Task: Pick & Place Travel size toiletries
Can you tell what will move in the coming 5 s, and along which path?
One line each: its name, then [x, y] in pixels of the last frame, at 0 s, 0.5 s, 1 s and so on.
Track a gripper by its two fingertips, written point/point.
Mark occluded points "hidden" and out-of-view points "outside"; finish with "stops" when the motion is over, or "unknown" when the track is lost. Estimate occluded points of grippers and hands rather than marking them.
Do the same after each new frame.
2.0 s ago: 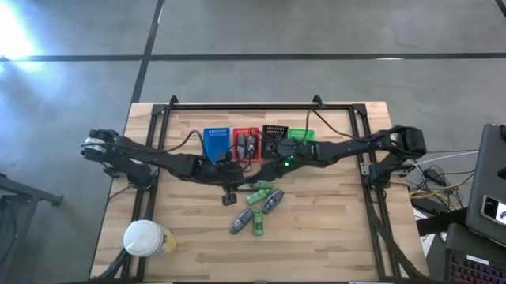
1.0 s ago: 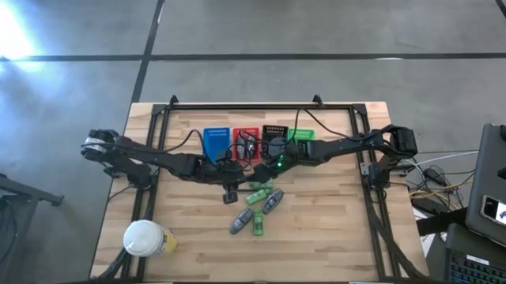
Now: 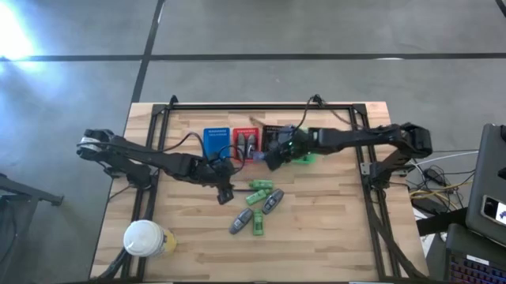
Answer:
small purple tube: [259, 156] [274, 146] hidden [275, 149] [276, 148] [276, 148] [276, 148] [276, 148] hidden hidden hidden
thin dark cosmetic pencil: [246, 190] [246, 190] [246, 190] [246, 190] [246, 190] [247, 191] [245, 184] [254, 170] [254, 168] [253, 167] [258, 164]
robot's left gripper: [231, 173]/[236, 185] [230, 172]/[235, 183] [230, 181]/[233, 192] [243, 186]/[242, 198] [245, 184]/[245, 194] [245, 190]/[245, 191] [242, 182]/[242, 183] [247, 167]/[247, 168] [249, 163]/[250, 164] stops
robot's right gripper: [266, 159]/[269, 157] [281, 142]/[286, 138] [278, 147]/[287, 140] [284, 153]/[295, 140] [284, 157]/[295, 144] [285, 156]/[293, 146] [277, 174]/[282, 167] [264, 168]/[272, 166] [258, 165]/[264, 165] [258, 164]/[261, 164] [259, 163]/[260, 163]

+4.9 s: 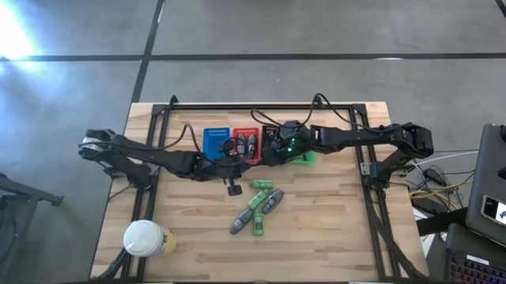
thin dark cosmetic pencil: [253, 166] [277, 157] hidden hidden hidden hidden [303, 150] stops
gray toiletry bottle: [241, 221] [241, 221] [241, 221] [241, 221] [241, 221] [241, 221] [241, 221] [241, 211] [240, 186] [239, 160] [239, 145]
robot's left gripper: [249, 163]/[249, 164] [248, 153]/[253, 168] [238, 144]/[246, 159] [236, 135]/[243, 150] [236, 164]/[233, 179] [237, 193]/[240, 208] [242, 203]/[250, 219] [239, 211]/[246, 226] [239, 191]/[240, 202] [238, 132]/[247, 135] [234, 135]/[246, 138]
robot's right gripper: [259, 163]/[260, 163] [268, 159]/[269, 158] [311, 139]/[313, 140] [306, 146]/[308, 147] [295, 152]/[304, 152] [303, 154]/[314, 146] [315, 155]/[327, 147] [319, 153]/[329, 146] [308, 161]/[316, 153] [307, 156]/[316, 150] [299, 172]/[305, 160]

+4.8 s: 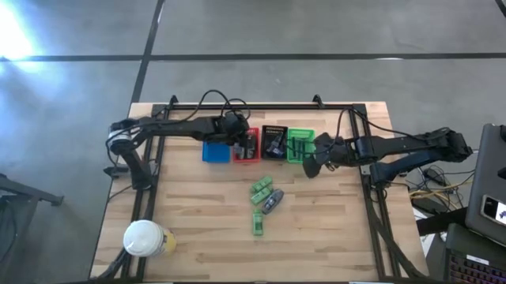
gray toiletry bottle: [273, 201] [272, 202] [272, 203] [270, 193] [262, 164] [251, 146] stops
green toiletry bottle: [258, 223] [258, 223] [258, 223] [257, 223] [257, 223] [257, 222] [257, 222] [257, 222] [258, 222] [247, 206] [218, 152]
robot's left gripper: [236, 135]/[246, 137] [239, 136]/[251, 143] [236, 156]/[246, 167] [228, 169]/[237, 181] [216, 175]/[226, 189] [217, 177]/[226, 190] [236, 195]/[235, 213] [257, 217]/[255, 234] [258, 219]/[256, 235] [245, 212]/[244, 220] [213, 152]/[219, 153]
robot's right gripper: [305, 160]/[314, 153] [290, 190]/[288, 174] [281, 206]/[273, 193] [281, 210]/[276, 202] [260, 161]/[266, 156] [247, 143]/[257, 142] [250, 156]/[262, 149] [288, 167]/[299, 154] [306, 174]/[317, 162] [307, 168]/[317, 158] [297, 145]/[308, 137]

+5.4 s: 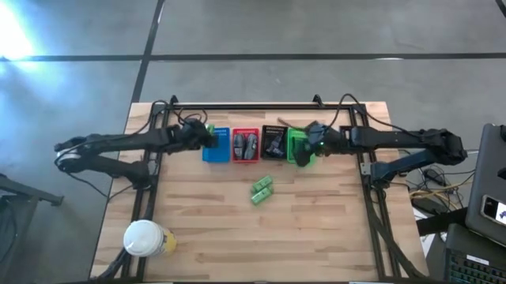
green toiletry bottle: [209, 135] [217, 151] stops
green toiletry bottle: [262, 195] [262, 195] [261, 195] [260, 196] [257, 193] [254, 190] [253, 191] [240, 178] [214, 151] [212, 148] [210, 145]
robot's left gripper: [207, 137]/[214, 137] [209, 140]/[219, 141] [213, 146]/[221, 152] [213, 160]/[220, 168] [223, 187]/[223, 203] [248, 183]/[247, 198] [258, 183]/[257, 194] [253, 180]/[253, 186] [208, 150]/[213, 151] [212, 142]/[221, 142] [212, 146]/[222, 148]
robot's right gripper: [292, 151]/[303, 142] [281, 188]/[282, 170] [268, 199]/[262, 185] [269, 205]/[263, 194] [264, 196]/[263, 191] [260, 198]/[259, 193] [261, 199]/[259, 194] [261, 197]/[260, 189] [267, 154]/[275, 138] [271, 175]/[273, 159] [260, 187]/[252, 172]

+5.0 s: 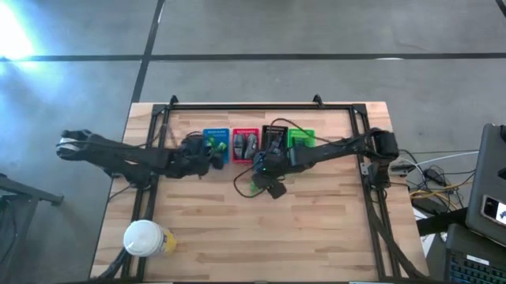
green toiletry bottle: [258, 181] hidden hidden [248, 189] [247, 193] [249, 200] [267, 225] [287, 246] [287, 248] [273, 233] [256, 205]
robot's left gripper: [212, 146]/[222, 148] [208, 147]/[216, 151] [217, 173]/[220, 186] [239, 182]/[239, 195] [247, 183]/[247, 191] [245, 182]/[245, 185] [241, 190]/[241, 192] [235, 199]/[236, 208] [235, 199]/[237, 207] [236, 208]/[237, 216] [240, 201]/[240, 209]
robot's right gripper: [260, 187]/[252, 172] [263, 189]/[255, 179] [259, 193]/[257, 188] [249, 193]/[247, 188] [251, 200]/[248, 195] [252, 199]/[249, 191] [258, 200]/[253, 186] [292, 222]/[282, 208] [300, 248]/[289, 232] [284, 240]/[280, 232] [263, 212]/[261, 205]

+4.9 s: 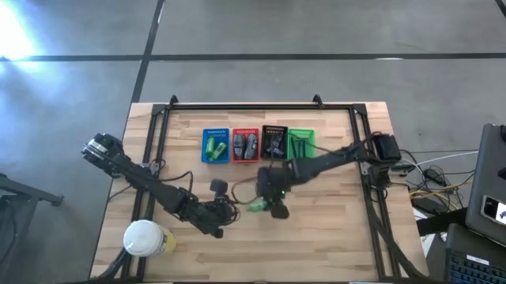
green toiletry bottle: [258, 206] [250, 200] [247, 196] [246, 194] [236, 175] [226, 156] [216, 137] hidden hidden hidden hidden
robot's left gripper: [239, 204]/[239, 212] [242, 195]/[242, 204] [246, 187]/[245, 200] [248, 187]/[247, 194] [246, 187]/[246, 192] [210, 159]/[214, 162] [215, 138]/[220, 139] [213, 142]/[220, 143] [218, 139]/[228, 141] [228, 136]/[237, 140] [225, 134]/[231, 140]
robot's right gripper: [265, 213]/[263, 207] [255, 204]/[254, 198] [252, 202]/[251, 197] [251, 198]/[250, 194] [253, 200]/[251, 191] [263, 175]/[265, 158] [268, 175]/[273, 161] [272, 180]/[278, 165] [274, 179]/[279, 163] [287, 173]/[290, 156] [319, 146]/[322, 131]

